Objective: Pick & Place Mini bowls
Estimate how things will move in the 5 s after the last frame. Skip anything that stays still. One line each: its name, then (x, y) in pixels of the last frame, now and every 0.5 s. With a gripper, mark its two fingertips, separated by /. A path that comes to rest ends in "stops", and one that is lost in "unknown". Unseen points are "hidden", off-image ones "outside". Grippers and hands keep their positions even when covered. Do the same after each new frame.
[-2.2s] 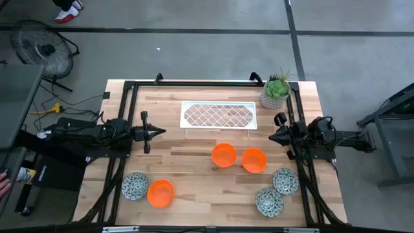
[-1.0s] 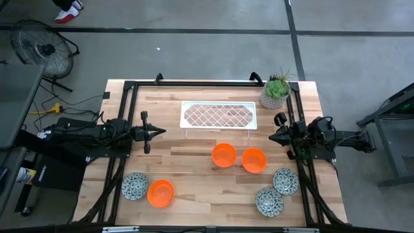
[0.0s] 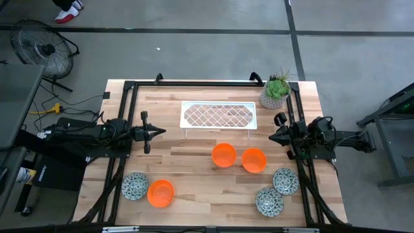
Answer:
robot's left gripper: (166, 132)/(166, 132) (166, 131)/(166, 131) (165, 134)/(165, 134) (161, 127)/(161, 129) (154, 124)/(153, 132) (148, 148)/(146, 153) (141, 162)/(137, 167) (143, 167)/(139, 172) (143, 170)/(138, 175) (146, 173)/(142, 177) (147, 175)/(142, 179)

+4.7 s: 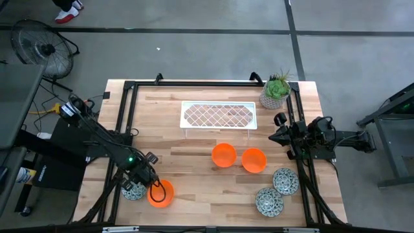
blue-and-white patterned bowl: (135, 186) (135, 186) (134, 186) (130, 185) (140, 182) (152, 176) (172, 153) (186, 134) (195, 116) (199, 112) (199, 112)
robot's left gripper: (146, 174)/(142, 179) (146, 175)/(143, 178) (144, 178)/(144, 178) (141, 176)/(140, 176) (143, 172)/(143, 172) (156, 163)/(156, 164) (174, 139)/(174, 140) (186, 121)/(186, 121) (195, 106)/(195, 107) (198, 103)/(198, 103) (198, 103)/(198, 103)

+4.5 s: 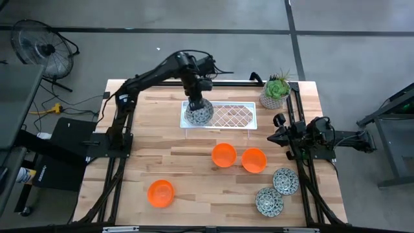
robot's left gripper: (198, 103)/(198, 103) (198, 103)/(198, 103) (195, 106)/(195, 107) (194, 105)/(195, 107) (196, 100)/(197, 102) (196, 96)/(197, 99) (189, 120)/(190, 123) (166, 147)/(168, 150) (157, 173)/(157, 176) (157, 176)/(158, 180) (163, 179)/(164, 182)

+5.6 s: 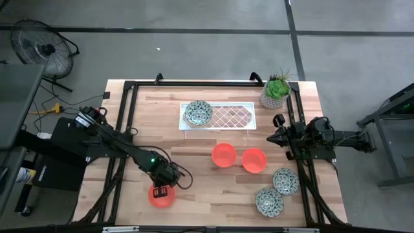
orange plastic bowl: (162, 194) (162, 192) (164, 194) (181, 189) (196, 174) (204, 163) (201, 164) (195, 162) (194, 160) (188, 161) (191, 162)
robot's left gripper: (163, 181)/(163, 184) (165, 178)/(165, 181) (164, 183)/(164, 183) (179, 178)/(179, 178) (198, 158)/(198, 158) (199, 153)/(199, 153) (195, 153)/(195, 153) (190, 150)/(190, 150) stops
robot's right gripper: (267, 139)/(267, 139) (267, 139)/(267, 139) (267, 139)/(267, 139) (267, 139)/(267, 139) (268, 136)/(268, 136) (268, 140)/(268, 140) (258, 142)/(258, 142) (237, 167)/(232, 161) (215, 174)/(208, 168) (208, 172)/(202, 167) (209, 169)/(203, 165)

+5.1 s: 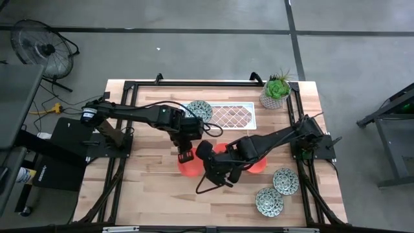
orange plastic bowl: (191, 162) (197, 163) (199, 163) (200, 163) (202, 161) (203, 159) (205, 158) (208, 158) (217, 150) (228, 134) (239, 116)
robot's left gripper: (190, 151)/(190, 151) (197, 151)/(197, 151) (200, 151)/(200, 151) (200, 150)/(200, 150) (202, 149)/(202, 150) (203, 146)/(203, 151) (203, 142)/(202, 147) (201, 145)/(199, 150) (196, 134)/(195, 143) (186, 125)/(186, 137) (181, 125)/(181, 137)
robot's right gripper: (211, 169)/(205, 164) (216, 169)/(210, 165) (216, 171)/(211, 168) (211, 169)/(211, 169) (212, 167)/(212, 167) (217, 166)/(217, 166) (219, 166)/(219, 166) (221, 167)/(221, 167) (227, 161)/(227, 161) (232, 136)/(232, 136) (244, 124)/(244, 124)

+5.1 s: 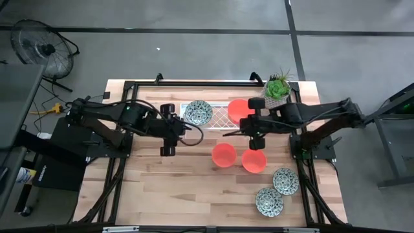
robot's left gripper: (181, 124)/(181, 137) (181, 124)/(181, 136) (180, 121)/(181, 133) (171, 115)/(173, 127) (170, 114)/(172, 126) (170, 113)/(172, 125) (166, 111)/(168, 122) (164, 118)/(167, 128) (153, 112)/(157, 120) (154, 118)/(159, 125) (156, 120)/(158, 130)
robot's right gripper: (243, 124)/(243, 124) (239, 123)/(239, 123) (237, 124)/(237, 124) (239, 127)/(239, 127) (237, 123)/(237, 123) (236, 122)/(236, 122) (252, 115)/(252, 108) (273, 123)/(274, 114) (272, 129)/(272, 122) (272, 130)/(272, 124) (271, 133)/(272, 126)

